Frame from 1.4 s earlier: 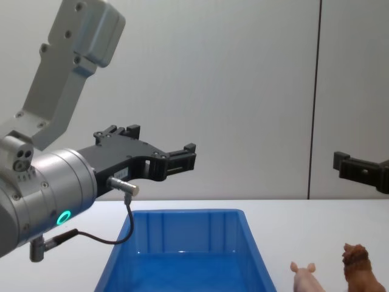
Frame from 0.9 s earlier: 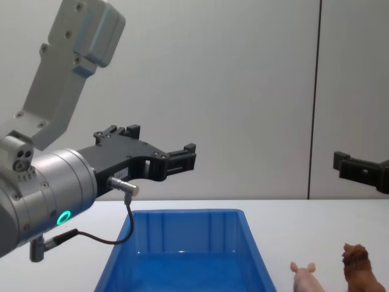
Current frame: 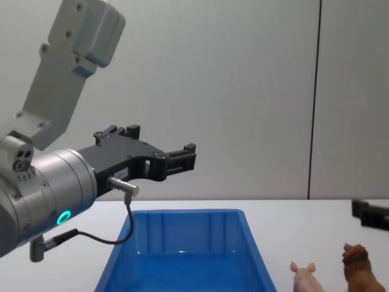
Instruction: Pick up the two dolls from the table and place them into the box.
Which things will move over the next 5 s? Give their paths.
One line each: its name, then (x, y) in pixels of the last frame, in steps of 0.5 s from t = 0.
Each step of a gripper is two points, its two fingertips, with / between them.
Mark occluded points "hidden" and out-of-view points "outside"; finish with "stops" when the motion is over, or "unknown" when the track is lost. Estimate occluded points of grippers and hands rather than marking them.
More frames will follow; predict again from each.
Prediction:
brown lion figurine: (366, 281) (366, 281) (366, 281) (366, 271) (366, 245) (344, 214) (288, 176) (250, 200) (217, 241) (191, 273) (191, 273)
right gripper: (357, 207)/(388, 193) outside outside outside outside (343, 227)/(365, 220) (290, 189)/(313, 182) (268, 189)/(298, 180) (254, 199)/(292, 187) (253, 211)/(298, 196) (285, 245)/(333, 229)

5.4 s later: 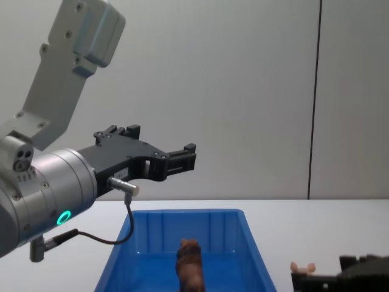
brown lion figurine: (191, 273) (191, 273) (191, 273) (191, 273) (191, 273) (191, 273) (184, 272) (179, 272) stops
pink pig figurine: (308, 287) (308, 287) (307, 276) (293, 251) (263, 217) (233, 182) (219, 238) (211, 271) stops
left gripper: (134, 130)/(191, 149) (134, 130)/(191, 149) (134, 130)/(191, 149) (134, 130)/(191, 149) (134, 130)/(191, 149) (134, 130)/(191, 149) (134, 130)/(191, 149) (134, 130)/(191, 149) (130, 130)/(187, 150) (101, 144)/(159, 165) (42, 178)/(104, 201)
right gripper: (297, 280)/(346, 262) (303, 289)/(334, 283) (304, 281)/(327, 276) (290, 256)/(311, 247) (258, 218)/(280, 211) (227, 181)/(248, 175) (214, 187)/(249, 178) (228, 191)/(273, 179) (265, 196)/(309, 182) (280, 200)/(323, 185) (284, 201)/(328, 186)

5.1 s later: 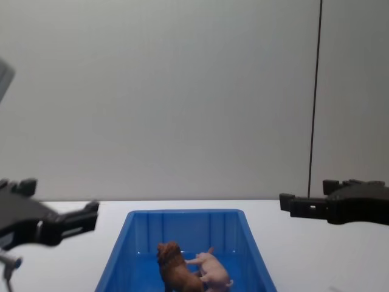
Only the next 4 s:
blue toy: hidden hidden hidden hidden hidden (47, 279) (79, 270) (120, 259) (152, 250)
left gripper: (30, 185)/(93, 208) (16, 227)/(79, 251) (13, 265)/(74, 283) (20, 287)/(68, 291) (24, 287)/(55, 290) (30, 274)/(63, 283) (69, 232)/(106, 247) (116, 183)/(158, 203) (153, 144)/(199, 167)

